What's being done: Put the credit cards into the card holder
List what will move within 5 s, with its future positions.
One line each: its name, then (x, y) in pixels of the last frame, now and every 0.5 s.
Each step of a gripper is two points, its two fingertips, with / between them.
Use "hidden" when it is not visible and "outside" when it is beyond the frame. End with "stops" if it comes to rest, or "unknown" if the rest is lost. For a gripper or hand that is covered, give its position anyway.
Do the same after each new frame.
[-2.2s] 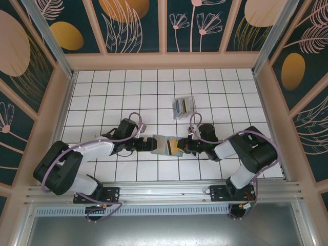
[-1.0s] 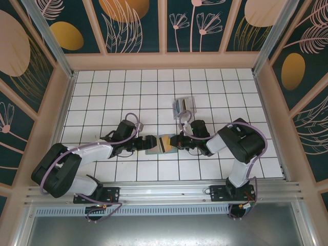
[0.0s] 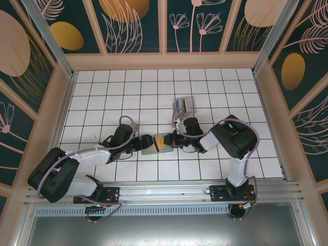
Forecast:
gold credit card with black stripe: (160, 142) (159, 141) (156, 142) (155, 142) (155, 142) (154, 143) stops
robot's left gripper: (141, 144)/(152, 140) (141, 144)/(149, 142) (142, 144)/(147, 143) stops
robot's right gripper: (161, 142)/(161, 142) (159, 140)/(159, 140) (155, 141)/(155, 141) (156, 142)/(158, 142) (155, 142)/(159, 143) (156, 142)/(160, 143) (154, 143)/(157, 144) (155, 144)/(158, 145) (153, 147)/(156, 148) (149, 147)/(154, 147) (152, 145)/(159, 145)

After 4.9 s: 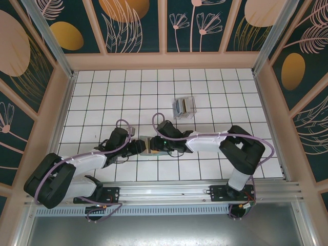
robot's left gripper: (141, 147)/(146, 146) (143, 146)/(145, 145) (143, 148)/(147, 146) (137, 143)/(142, 140) (132, 145)/(134, 144) (134, 145)/(134, 144) (138, 142)/(138, 142) stops
robot's right gripper: (152, 145)/(158, 146) (151, 145)/(157, 146) (149, 146)/(155, 146) (146, 145)/(152, 145) (147, 146)/(156, 145) (146, 146)/(153, 146) (145, 147)/(151, 146) (149, 146)/(156, 146) (159, 152)/(166, 152) (159, 152)/(166, 152) (155, 150)/(161, 150)

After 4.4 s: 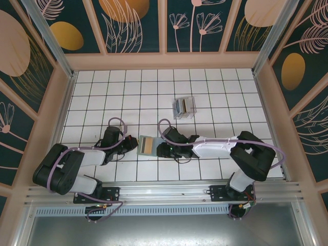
robot's right gripper: (159, 152)/(166, 153) (157, 151)/(163, 151) (150, 147)/(154, 147) (153, 144)/(157, 145) (151, 143)/(156, 143) (161, 139)/(167, 140) (163, 147)/(169, 147) (161, 147)/(167, 148) (161, 147)/(164, 147) (155, 143)/(156, 144) (154, 147)/(155, 147)

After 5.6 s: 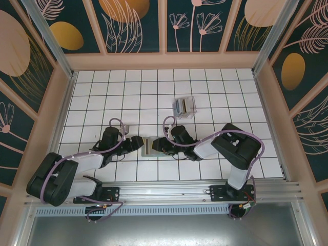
robot's left gripper: (137, 144)/(144, 141) (140, 142)/(148, 138) (144, 139)/(152, 135) (144, 138)/(151, 136) (144, 138)/(149, 137) (145, 138)/(148, 137) (148, 135)/(150, 134) (148, 134)/(150, 134) (148, 134)/(151, 134) (143, 137)/(148, 136) (124, 132)/(138, 127)
robot's right gripper: (152, 146)/(155, 147) (152, 146)/(155, 147) (152, 146)/(155, 147) (154, 145)/(158, 146) (158, 144)/(162, 145) (157, 145)/(164, 143) (153, 150)/(164, 144) (157, 147)/(167, 144) (167, 144)/(175, 143) (182, 131)/(192, 133) (186, 104)/(197, 106)

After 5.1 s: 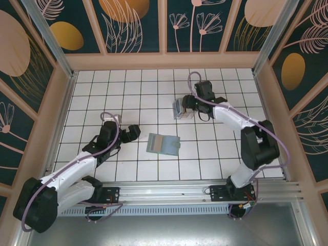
gold credit card with black stripe: (184, 106) (184, 106) (182, 106) (182, 106) (183, 105) (179, 123) (171, 151) (167, 145) stops
clear plastic box of cards: (184, 108) (184, 108) (181, 108) (178, 109) stops
robot's left gripper: (122, 132)/(137, 128) (120, 135)/(136, 132) (121, 136)/(136, 133) (121, 139)/(137, 136) (123, 140)/(138, 137) (129, 144)/(141, 141) (133, 147)/(142, 145) (134, 146)/(143, 144) (138, 144)/(146, 143) (142, 143)/(147, 142) (145, 142)/(147, 142)
robot's right gripper: (185, 102)/(196, 104) (180, 102)/(190, 103) (178, 103)/(185, 103) (180, 104)/(182, 104) (185, 104)/(185, 104) (188, 114)/(188, 114) (171, 148)/(172, 148) (169, 143)/(169, 143) (170, 143)/(170, 143) (168, 142)/(168, 142) (168, 141)/(168, 141)

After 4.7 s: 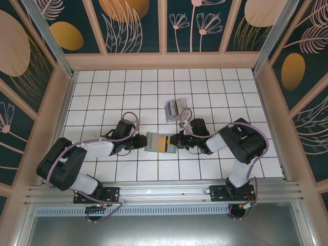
gold credit card with black stripe: (166, 144) (166, 143) (164, 141) (164, 142) (165, 142) (162, 142) (159, 142) (154, 141) stops
robot's right gripper: (168, 141)/(168, 141) (168, 140)/(168, 140) (167, 139)/(167, 139) (167, 139)/(167, 139) (169, 140)/(169, 140) (166, 140)/(166, 140) (162, 140)/(162, 140) (156, 139)/(157, 139) (157, 136)/(161, 138) (161, 138)/(166, 139) (166, 140)/(173, 142)

